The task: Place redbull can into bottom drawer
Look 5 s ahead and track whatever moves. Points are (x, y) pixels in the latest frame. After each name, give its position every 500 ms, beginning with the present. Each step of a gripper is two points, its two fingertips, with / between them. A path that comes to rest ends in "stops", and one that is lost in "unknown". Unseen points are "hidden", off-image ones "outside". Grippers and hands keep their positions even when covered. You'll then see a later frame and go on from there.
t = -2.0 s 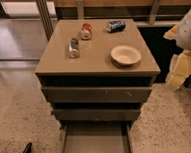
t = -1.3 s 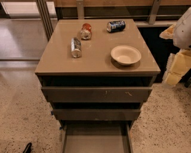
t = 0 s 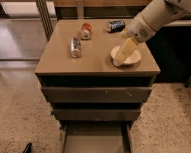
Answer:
robot gripper with yellow fingers: (116, 64)/(120, 35) (113, 64)/(121, 37) (106, 60)/(114, 34) (99, 57)/(114, 35) (93, 55)/(114, 35) (85, 51)/(111, 35) (76, 43)/(104, 35) (73, 40)/(104, 34) (70, 38)/(102, 37) (67, 39)/(100, 40) (64, 39)/(97, 40)

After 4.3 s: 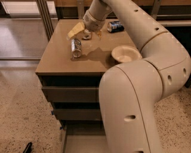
robot gripper with yellow fingers: (68, 39)/(100, 39) (65, 39)/(98, 40) (62, 39)/(96, 40) (60, 39)/(94, 40) (57, 42)/(92, 42) (55, 44)/(90, 43) (53, 46)/(88, 45) (52, 48)/(85, 48) (55, 49)/(84, 49) (61, 50)/(83, 49) (67, 51)/(83, 49)

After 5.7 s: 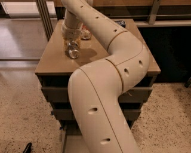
silver Red Bull can: (73, 48) (73, 48) (73, 48) (73, 48) (74, 48) (77, 48) (86, 48) (93, 43) (96, 41) (92, 39) (90, 35)
robot gripper with yellow fingers: (67, 50)/(79, 48) (67, 50)/(79, 48) (67, 50)/(78, 48) (67, 51)/(79, 47) (67, 51)/(79, 46) (70, 51)/(82, 46) (79, 50)/(90, 45) (88, 45)/(96, 40) (90, 44)/(98, 39) (86, 42)/(95, 37) (84, 38)/(93, 33)

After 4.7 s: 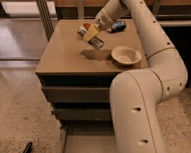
silver Red Bull can: (91, 38) (90, 34) (89, 31) (90, 29) (96, 32) (100, 40) (99, 49) (97, 52) (92, 52) (96, 79) (100, 101)
robot gripper with yellow fingers: (84, 41)/(93, 36) (83, 37)/(92, 32) (82, 33)/(91, 28) (82, 32)/(92, 26) (87, 34)/(97, 28) (89, 41)/(100, 35) (89, 49)/(100, 44) (86, 52)/(98, 47) (81, 54)/(93, 48) (85, 80)/(96, 75) (89, 101)/(101, 97)

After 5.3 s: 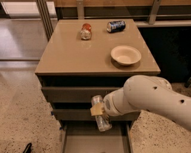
silver Red Bull can: (101, 113) (102, 126) (103, 133) (103, 135) (101, 136) (101, 135) (102, 138) (103, 139) (104, 141) (106, 141) (108, 142)
robot gripper with yellow fingers: (91, 113)/(103, 110) (93, 126)/(104, 123) (94, 132)/(105, 130) (95, 134)/(106, 132) (93, 135)/(105, 133) (94, 134)/(105, 133) (96, 136)/(107, 136) (97, 137)/(108, 137) (98, 140)/(109, 139) (101, 139)/(111, 140) (103, 139)/(112, 142)

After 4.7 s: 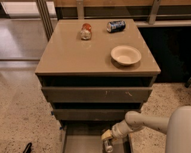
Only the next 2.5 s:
silver Red Bull can: (107, 141) (108, 142) (108, 144) (109, 146) stops
robot gripper with yellow fingers: (102, 139)/(112, 141) (103, 140)/(112, 143) (104, 141)/(113, 145) (105, 143)/(114, 148) stops

